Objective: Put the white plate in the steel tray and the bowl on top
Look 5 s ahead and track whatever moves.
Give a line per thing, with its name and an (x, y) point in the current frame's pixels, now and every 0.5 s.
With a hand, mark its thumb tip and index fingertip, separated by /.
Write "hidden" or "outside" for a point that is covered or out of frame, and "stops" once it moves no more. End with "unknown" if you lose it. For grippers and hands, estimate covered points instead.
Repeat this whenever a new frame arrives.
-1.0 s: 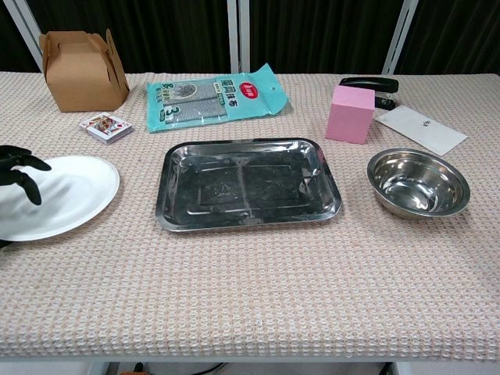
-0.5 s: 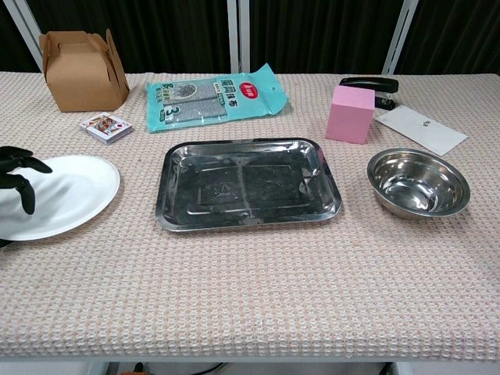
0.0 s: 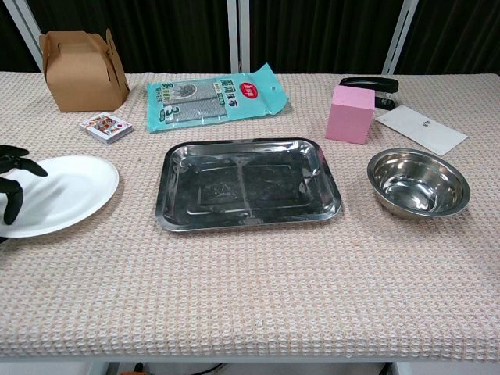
white plate: (45, 196) (39, 189) (37, 162) (161, 124) (227, 157) (242, 171) (240, 177) (238, 183) stops
left robot hand: (12, 233)/(8, 223) (12, 228)/(0, 221) (11, 204)/(0, 194) (109, 168)/(98, 158) (179, 188)/(171, 179) (198, 197)/(191, 189) (195, 202)/(188, 194) (191, 208)/(194, 191) (187, 212)/(245, 154) (162, 194)/(230, 128) (42, 144)/(74, 56)

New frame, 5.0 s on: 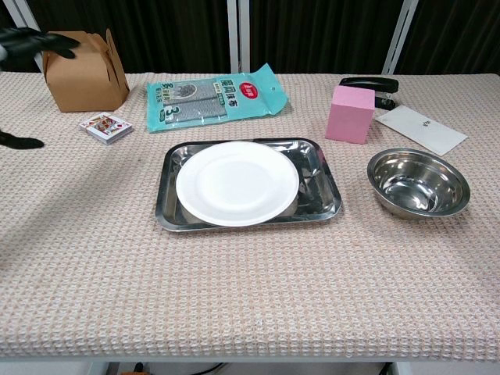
steel bowl: (418, 184) (418, 184) (418, 184) (416, 181) (404, 154) (312, 140) (251, 151) (235, 160) (235, 164) (228, 165) (230, 164)
right robot hand: outside (477, 215)/(423, 144) (443, 223)/(419, 192) (428, 218)/(424, 205) (415, 190)/(417, 180) (329, 177)/(328, 164) (270, 184)/(269, 173) (256, 191)/(255, 181) (257, 193)/(252, 183) (266, 183)/(243, 161) (315, 155)/(266, 98)

